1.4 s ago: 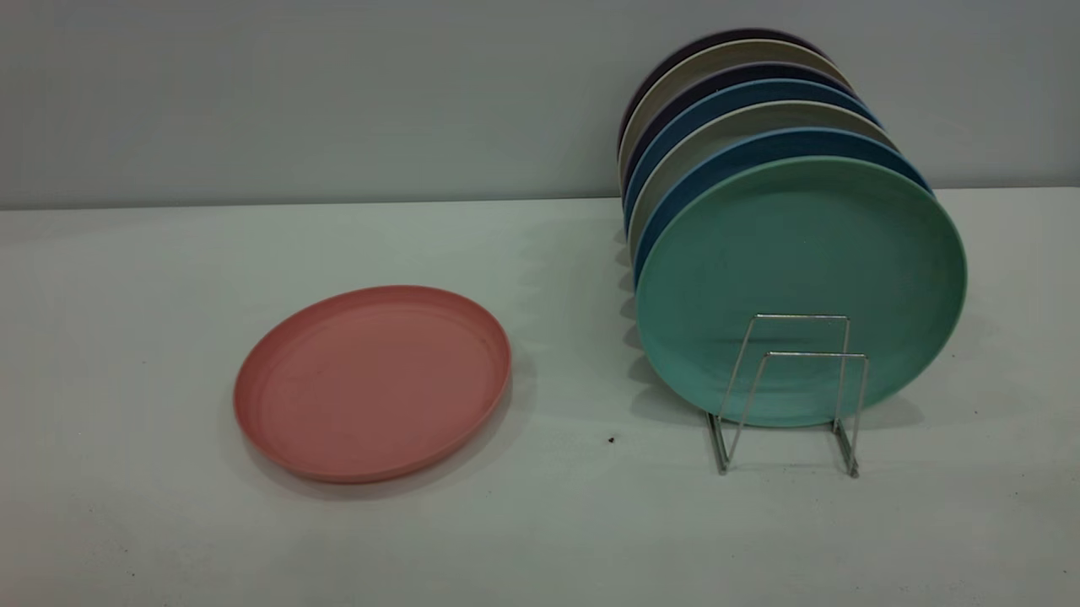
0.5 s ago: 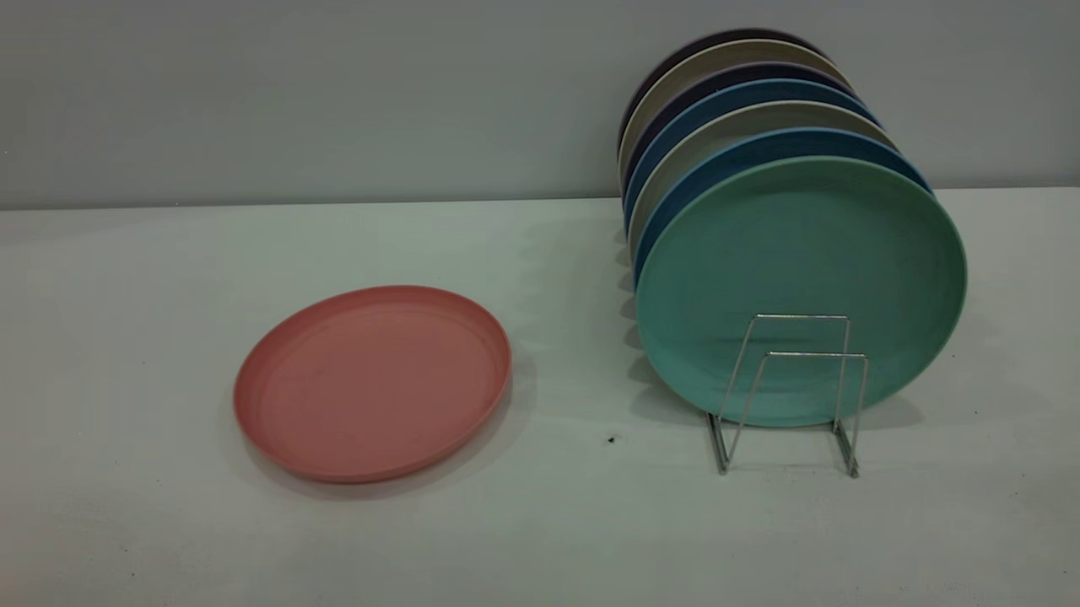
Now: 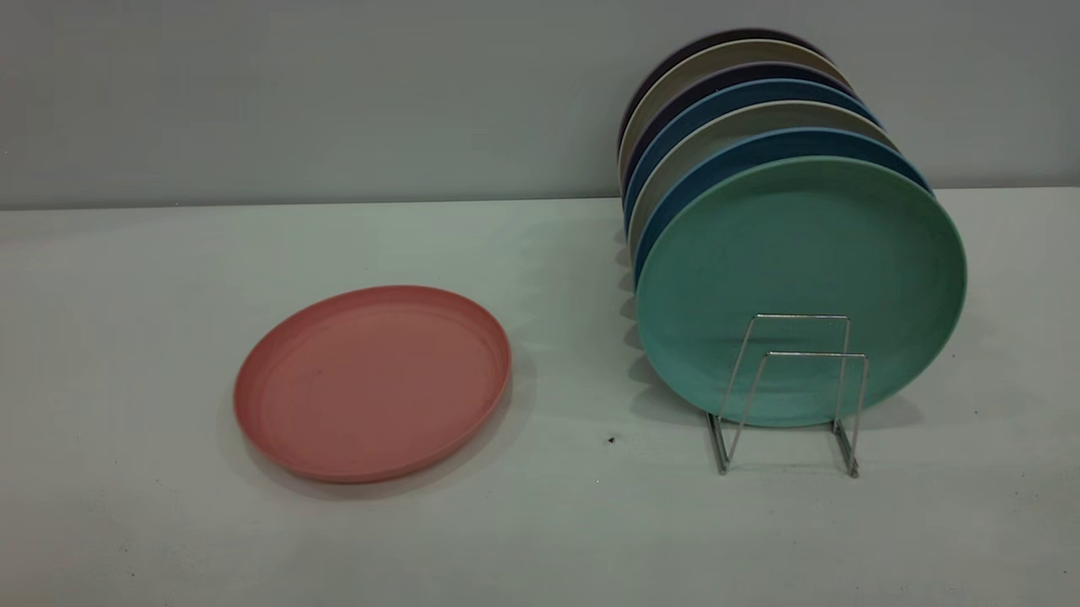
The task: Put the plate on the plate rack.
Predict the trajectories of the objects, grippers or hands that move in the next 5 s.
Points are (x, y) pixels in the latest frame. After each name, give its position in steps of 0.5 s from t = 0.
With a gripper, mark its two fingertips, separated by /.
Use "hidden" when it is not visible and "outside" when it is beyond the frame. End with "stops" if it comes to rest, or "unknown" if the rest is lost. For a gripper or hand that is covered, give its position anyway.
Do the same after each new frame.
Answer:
pink plate: (373, 383) (373, 383) (373, 383) (373, 383) (373, 383) (373, 383) (373, 383) (373, 383) (373, 383) (375, 381) (384, 335)
robot's left gripper: outside outside outside (1, 343)/(67, 331) (85, 326)/(122, 291) (151, 342)/(186, 314) (190, 377)/(226, 352) (210, 396)/(248, 373) (227, 383)/(262, 363) (246, 400)/(276, 382) (261, 392)/(262, 391)

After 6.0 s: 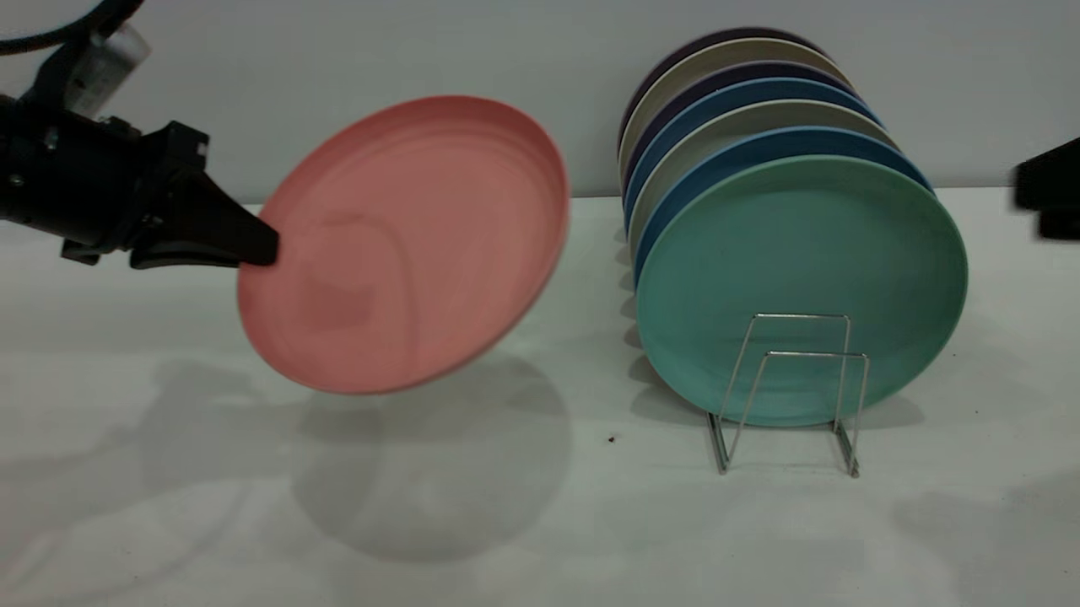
pink plate: (403, 244) (592, 327) (661, 366) (695, 352) (714, 344) (737, 355) (797, 282) (857, 173) (845, 125) (854, 162) (850, 201)
robot's left gripper: (276, 250)/(277, 250) (435, 296)/(436, 296) (493, 318)/(494, 318) (522, 309)/(523, 309) (528, 301)/(529, 300) (534, 286)/(554, 279) (509, 195)/(555, 178) (502, 196)/(549, 180) (506, 183)/(554, 162) (446, 162)/(490, 139) (448, 149)/(492, 124)
robot's right gripper: (1010, 206)/(1029, 231) (849, 294)/(875, 310) (836, 280)/(877, 304) (820, 314)/(849, 333) (828, 342)/(838, 348) (847, 353)/(854, 355) (892, 265)/(899, 263) (1006, 69)/(1011, 59) (941, 50)/(945, 38) (939, 91)/(942, 79) (928, 132)/(930, 120)

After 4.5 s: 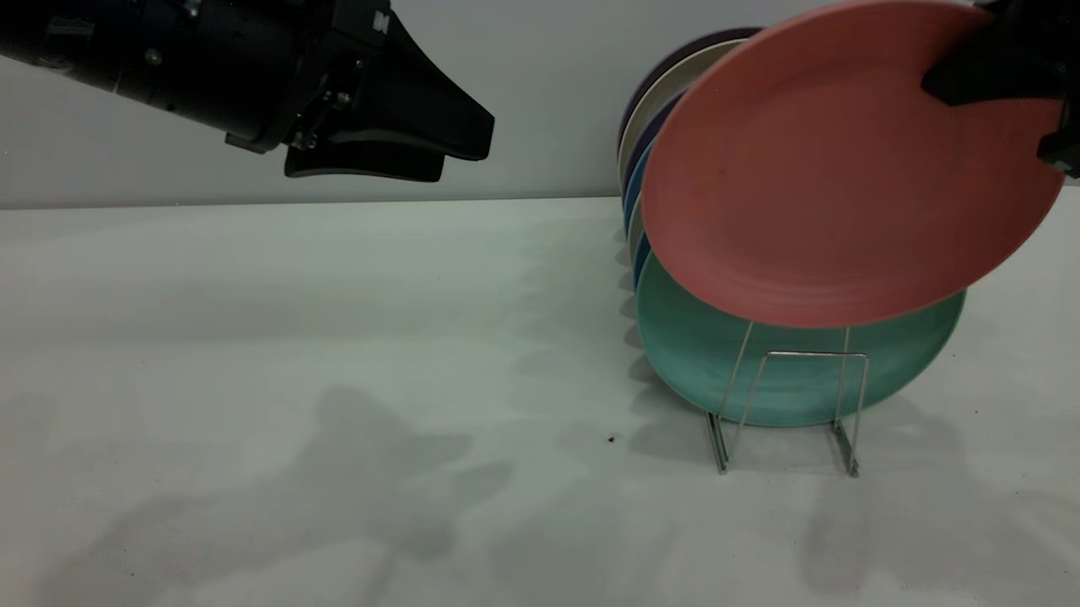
pink plate: (854, 164) (850, 202) (844, 227) (816, 247) (810, 278) (812, 327) stops
robot's left gripper: (446, 162)/(490, 138) (448, 149)/(492, 123) (447, 148)/(491, 123) (446, 148)/(491, 123) (446, 148)/(491, 123) (445, 148)/(490, 124) (445, 148)/(490, 124) outside outside outside outside
robot's right gripper: (939, 92)/(942, 80) (928, 132)/(930, 121) (918, 169)/(920, 158) (887, 175)/(888, 163) (874, 209)/(876, 198) (865, 230)/(869, 195) (864, 227)/(873, 172) outside outside outside outside

